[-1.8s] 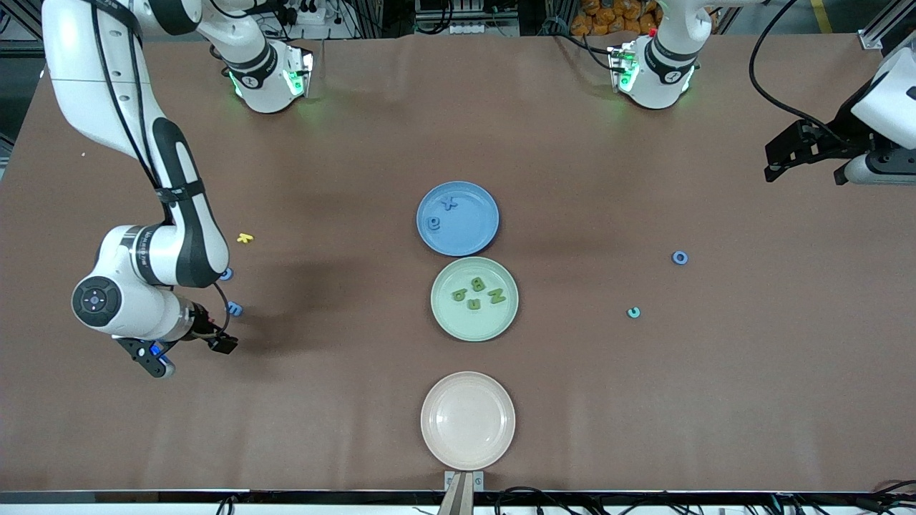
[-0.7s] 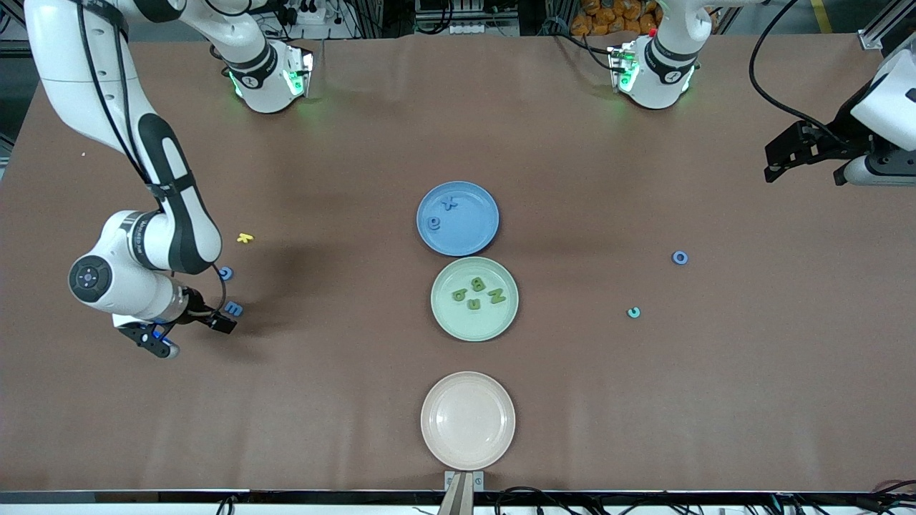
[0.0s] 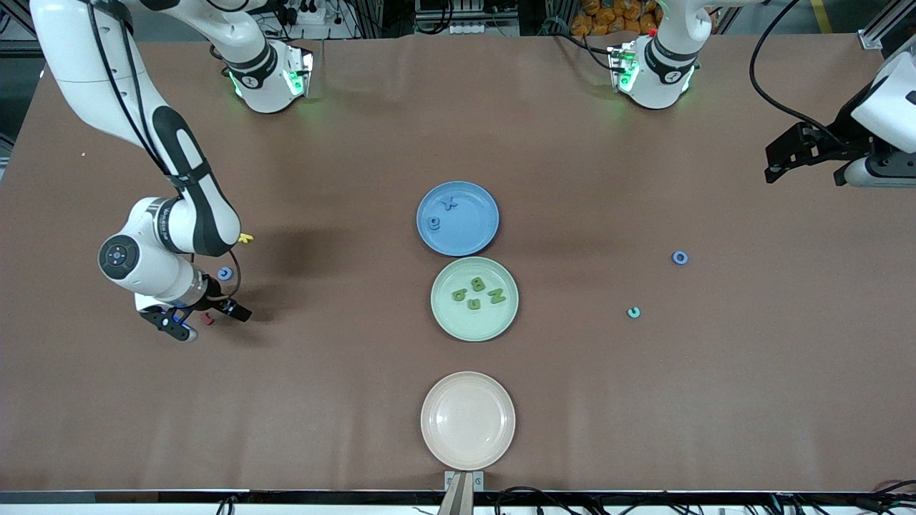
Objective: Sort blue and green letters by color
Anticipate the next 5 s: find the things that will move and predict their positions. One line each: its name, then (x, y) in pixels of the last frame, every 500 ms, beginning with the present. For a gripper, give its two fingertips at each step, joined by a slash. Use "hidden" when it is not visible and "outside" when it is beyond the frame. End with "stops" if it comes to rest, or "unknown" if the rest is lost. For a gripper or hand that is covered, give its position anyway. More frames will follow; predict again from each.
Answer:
blue letter E: hidden hidden hidden (235, 309) (237, 307) (268, 293) (332, 264) (381, 240) hidden hidden hidden
robot's right gripper: (217, 298)/(246, 315) (217, 299)/(243, 316) (223, 304)/(243, 316) (227, 307)/(239, 314) (231, 306)/(243, 313) (251, 292)/(264, 299) (318, 271)/(334, 274) (392, 240)/(409, 239) (434, 224)/(450, 221) (440, 209)/(473, 209) (394, 247)/(429, 256)

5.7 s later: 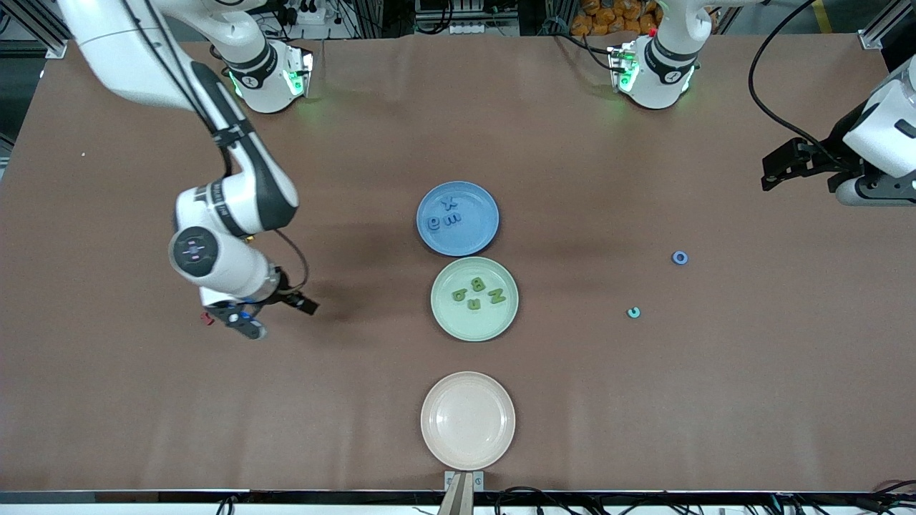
robot's right gripper: (274, 288)/(306, 308) (207, 293)/(233, 320) (192, 282)/(220, 303) (205, 269)/(233, 286) (207, 266)/(235, 283) (210, 266)/(235, 282) (218, 273)/(229, 280) (221, 276)/(232, 282) (258, 274)/(270, 279) (320, 259)/(333, 260) (369, 242)/(383, 240)

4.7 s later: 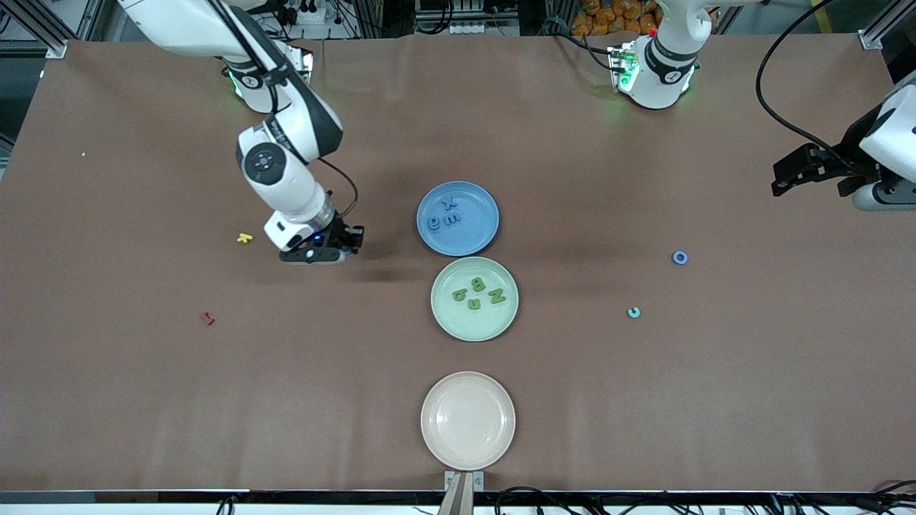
robot's right gripper: (342, 251)/(356, 250) (386, 238)/(400, 235) (437, 219)/(450, 214) (442, 210)/(472, 206) (382, 234)/(418, 239) (292, 274)/(326, 288) (214, 299)/(250, 309) (126, 300)/(171, 304) (64, 265)/(116, 268) (41, 220)/(96, 232) (21, 205)/(78, 219)

